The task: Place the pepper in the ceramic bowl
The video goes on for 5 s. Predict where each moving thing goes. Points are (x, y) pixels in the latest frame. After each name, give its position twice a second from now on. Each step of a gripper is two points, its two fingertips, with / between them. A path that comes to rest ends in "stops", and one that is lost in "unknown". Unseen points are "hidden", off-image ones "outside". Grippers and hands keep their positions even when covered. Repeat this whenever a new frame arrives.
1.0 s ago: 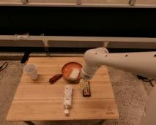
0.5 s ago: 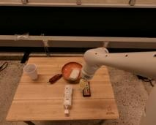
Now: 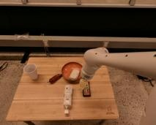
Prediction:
dark red pepper: (55, 79) (55, 79) (55, 79) (55, 79) (55, 79) (55, 79) (55, 79) (55, 79) (56, 79) (55, 77) (52, 74)
robot's right gripper: (80, 90)/(82, 75) (80, 90)/(82, 75) (80, 90)/(82, 75) (77, 89)/(78, 74) (63, 86)/(61, 72) (56, 86)/(51, 74) (56, 87)/(52, 76) (55, 87)/(50, 76) (56, 85)/(51, 78) (55, 81)/(54, 79) (49, 77)/(48, 75)

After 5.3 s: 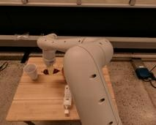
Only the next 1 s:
dark red pepper: (51, 71) (59, 63) (67, 61)
robot's right gripper: (50, 74)/(48, 72) (58, 65)/(57, 63) (66, 66)/(64, 59)

